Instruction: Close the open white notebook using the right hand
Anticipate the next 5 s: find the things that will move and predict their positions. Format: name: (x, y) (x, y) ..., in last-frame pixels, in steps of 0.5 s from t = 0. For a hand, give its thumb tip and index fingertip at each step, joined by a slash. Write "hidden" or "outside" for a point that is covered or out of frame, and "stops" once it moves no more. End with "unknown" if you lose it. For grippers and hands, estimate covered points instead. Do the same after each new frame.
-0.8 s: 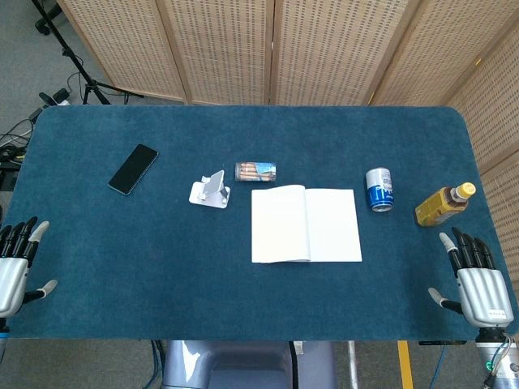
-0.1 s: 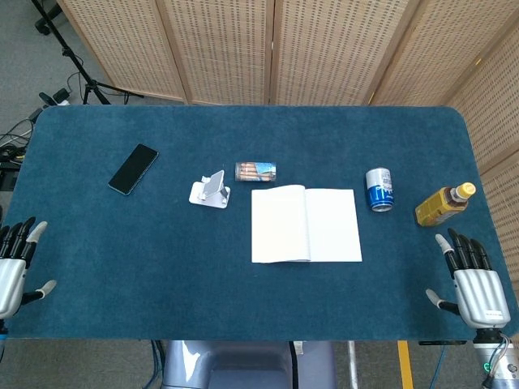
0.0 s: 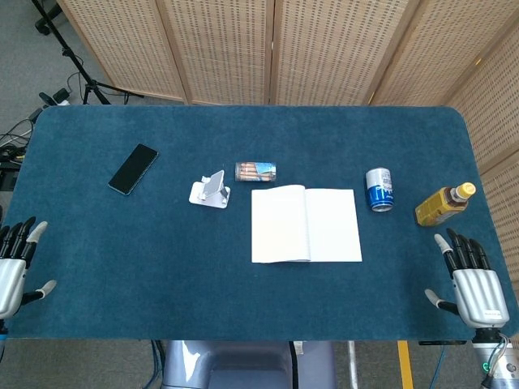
left robot hand: (54, 282)/(45, 223) (56, 282)/(48, 223) (57, 283)/(49, 223) (57, 282)/(49, 223) (58, 282)/(50, 223) (58, 283)/(50, 223) (58, 283)/(49, 224) (59, 284)/(51, 224) (61, 285)/(53, 225) (64, 287)/(57, 227) (66, 288)/(61, 228)
right robot hand: (427, 291)/(435, 236) (409, 290)/(416, 234) (384, 288)/(387, 233) (342, 277)/(343, 224) (320, 269)/(322, 217) (308, 270)/(311, 219) (301, 270)/(303, 220) (296, 269)/(298, 219) (288, 267)/(290, 217) (284, 265)/(285, 215) (284, 262)/(287, 213)

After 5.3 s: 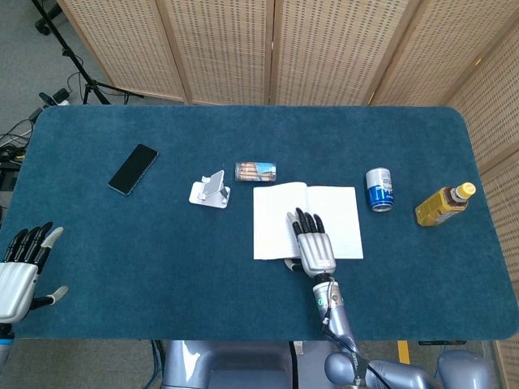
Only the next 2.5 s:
white notebook with yellow spine: (308, 222) (314, 213) (324, 207) (337, 206) (341, 209) (341, 209)
right robot hand: (285, 259)/(289, 213) (297, 249)/(300, 210) (309, 243)/(315, 204) (325, 236)/(334, 197) (345, 226)/(356, 185) (385, 255)/(390, 209)

